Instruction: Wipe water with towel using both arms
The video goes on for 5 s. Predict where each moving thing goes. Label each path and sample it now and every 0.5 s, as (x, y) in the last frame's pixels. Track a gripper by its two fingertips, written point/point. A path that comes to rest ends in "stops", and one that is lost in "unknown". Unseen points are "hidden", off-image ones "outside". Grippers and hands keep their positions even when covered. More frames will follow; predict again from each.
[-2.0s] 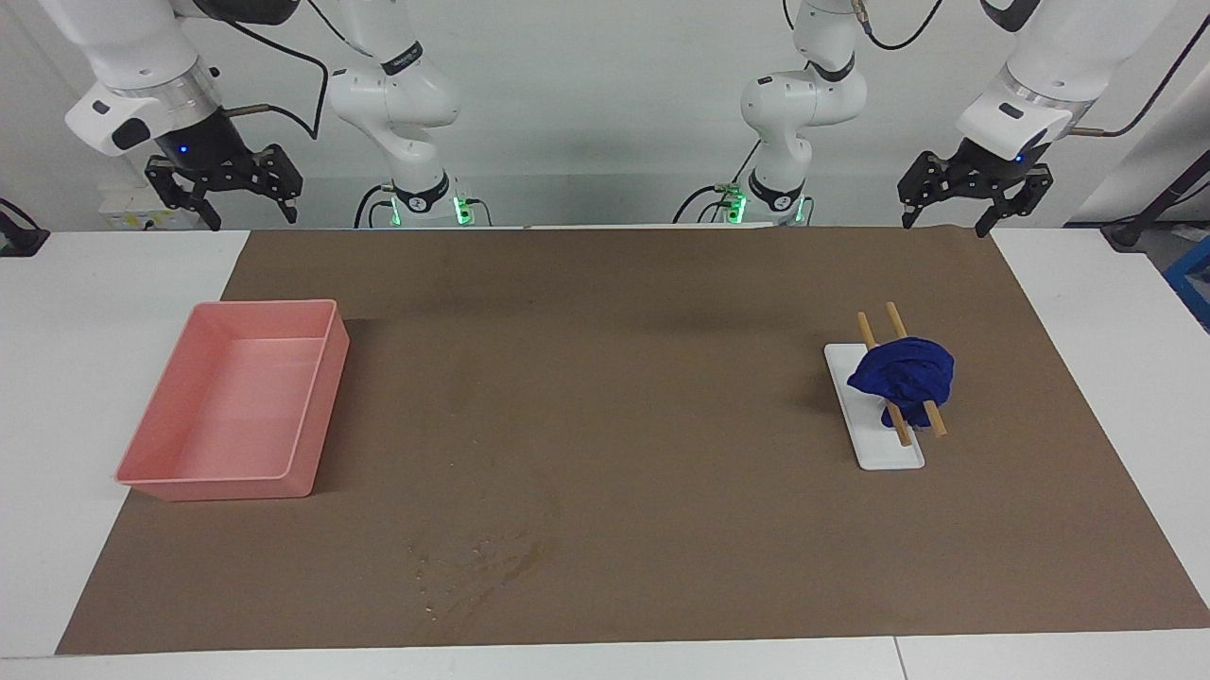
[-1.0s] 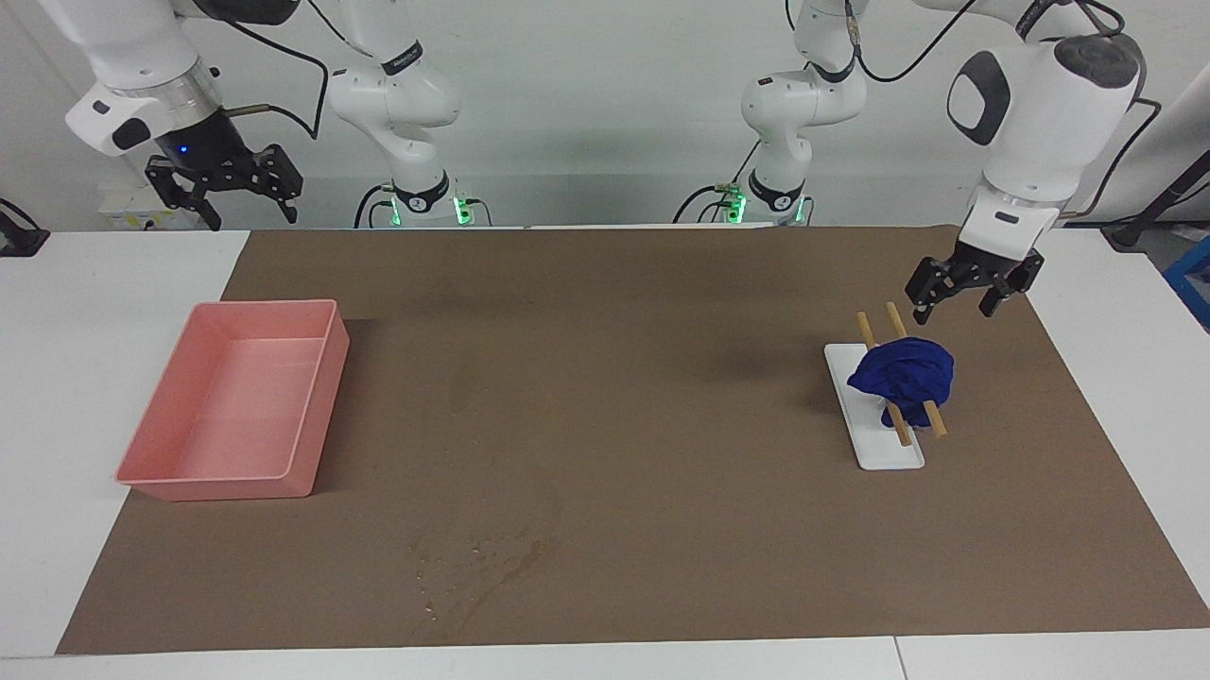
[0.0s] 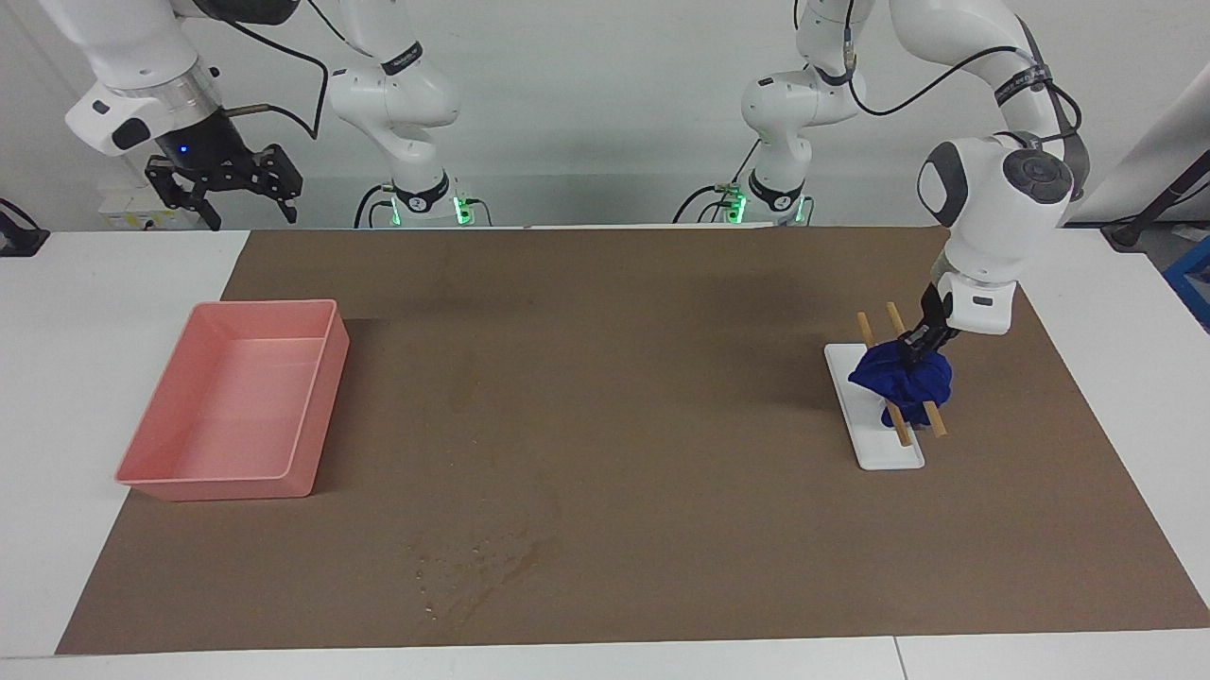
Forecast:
dark blue towel: (902, 378) (901, 372) (863, 341) (743, 312) (638, 293) (558, 282) (533, 264) (525, 256) (522, 264) (520, 266) (508, 273)
robot's left gripper: (909, 367)/(928, 355) (916, 362)/(923, 357) (890, 327)/(894, 322) (753, 287)/(756, 281) (640, 282)/(643, 275) (565, 260)/(565, 253) (533, 241)/(534, 235) (519, 232)/(518, 226) (521, 236)/(520, 230) (524, 241)/(521, 229) (593, 279)/(592, 254)
robot's right gripper: (220, 225)/(290, 218) (220, 225)/(290, 218) (221, 224)/(291, 217) (251, 221)/(315, 216) (352, 209)/(391, 215) (440, 229)/(453, 251) (514, 251)/(508, 285) (523, 256)/(523, 287) (531, 273)/(532, 279) (527, 273)/(530, 277) (512, 273)/(518, 276)

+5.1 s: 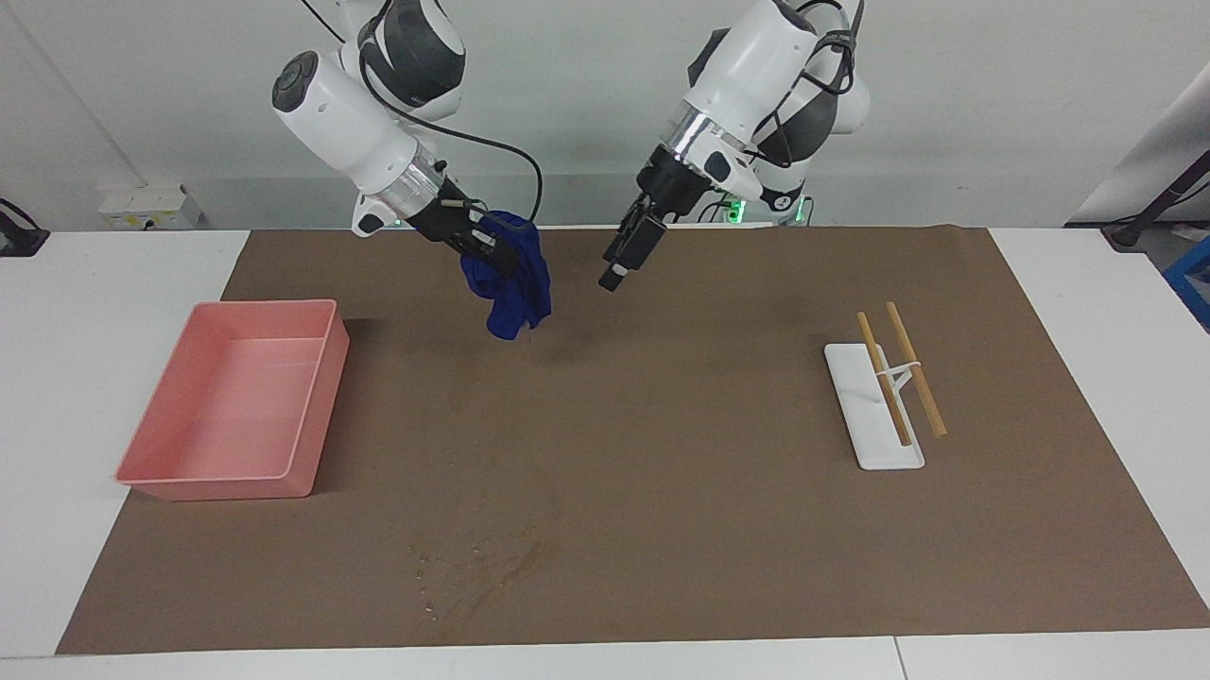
dark blue towel: (507, 274) (443, 312) (462, 348) (457, 371) (426, 405) (400, 435) (438, 414) (476, 393) (467, 389) (432, 422) (426, 382)
robot's left gripper: (609, 287)/(611, 263) (678, 306)/(715, 297) (761, 288)/(822, 286) (849, 269)/(913, 272) (863, 259)/(928, 262) (870, 243)/(934, 246) stops
robot's right gripper: (505, 275)/(512, 277) (445, 302)/(454, 301) (459, 348)/(467, 347) (459, 389)/(467, 387) (420, 429)/(429, 428) (366, 465)/(376, 463) (500, 423)/(508, 422) (517, 392)/(524, 393) (472, 382)/(481, 380) (424, 429)/(432, 425) (419, 432)/(428, 427)

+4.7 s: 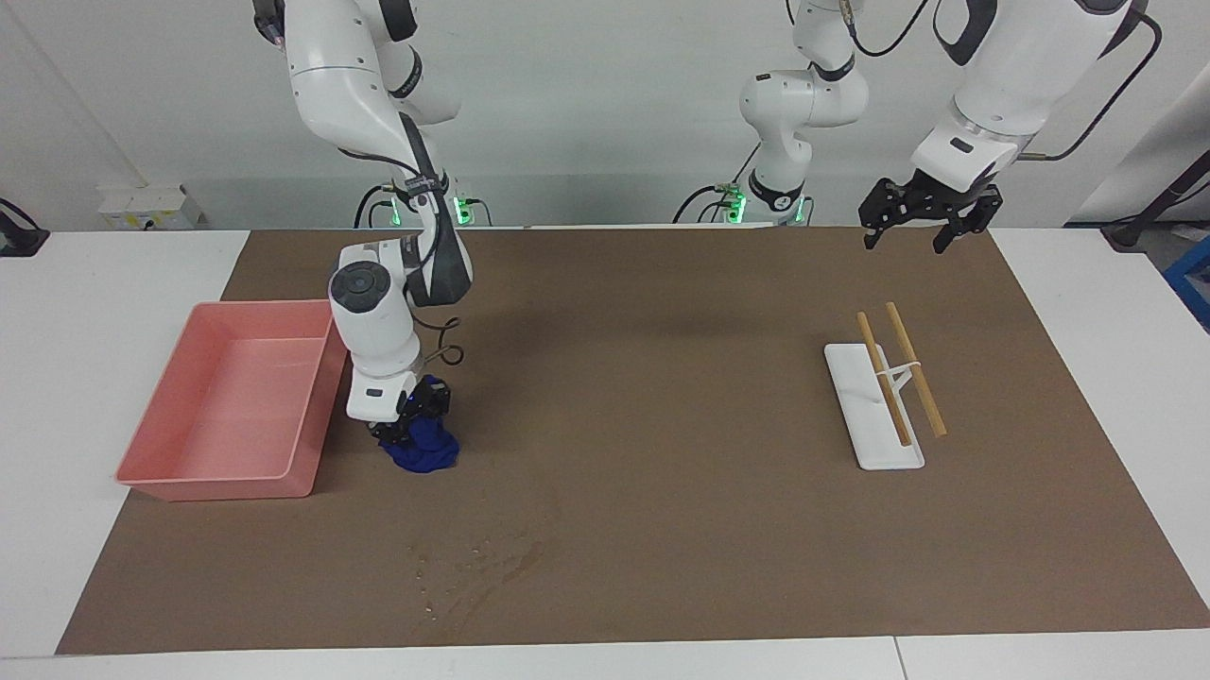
dark blue towel: (422, 433) (428, 359) (434, 286) (400, 228) (300, 259) (232, 320) (249, 366) (272, 391) stops
robot's right gripper: (416, 440)/(424, 435) (417, 412)/(426, 407) (422, 295)/(433, 291) (394, 203)/(405, 199) (267, 239)/(279, 235) (217, 314)/(228, 309) (198, 338)/(237, 321) (142, 278)/(221, 254) (265, 245)/(337, 228) (352, 249)/(419, 239) (319, 269)/(386, 262)

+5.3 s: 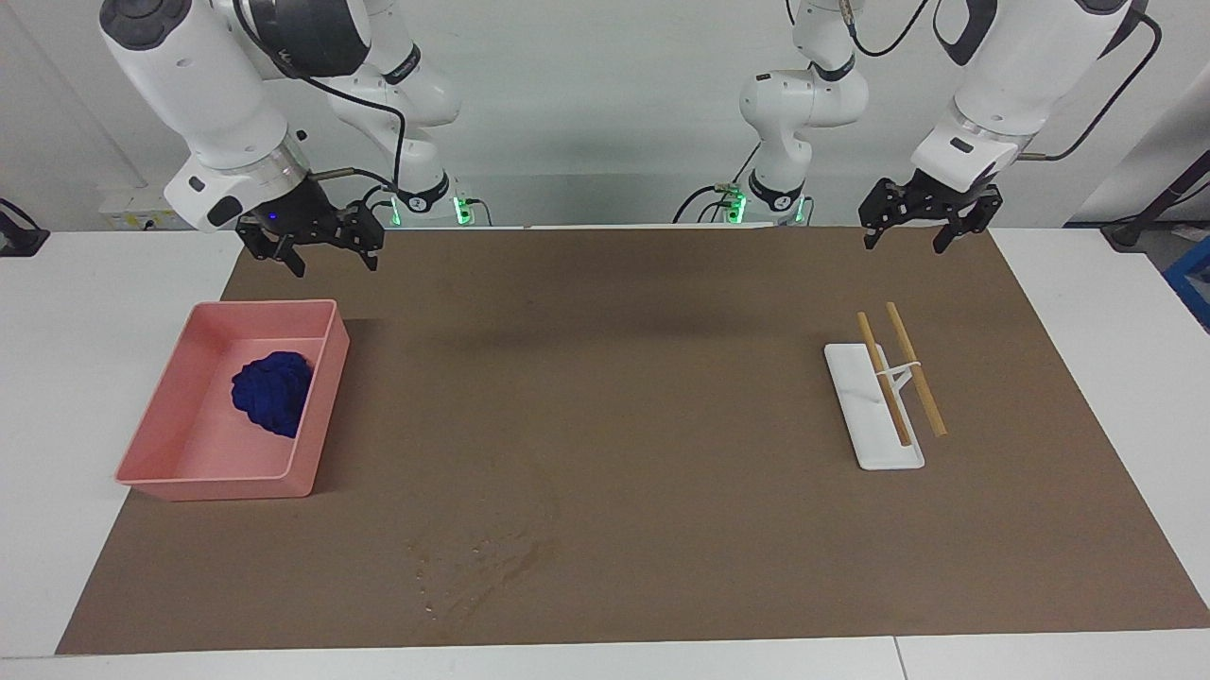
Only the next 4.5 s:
robot's right gripper: (304, 271)/(372, 265) (294, 264)/(360, 261) (282, 271)/(347, 267) (276, 279)/(342, 272) (284, 274)/(350, 266) (284, 274)/(350, 266) (283, 273)/(349, 264) (249, 285)/(320, 277) stops

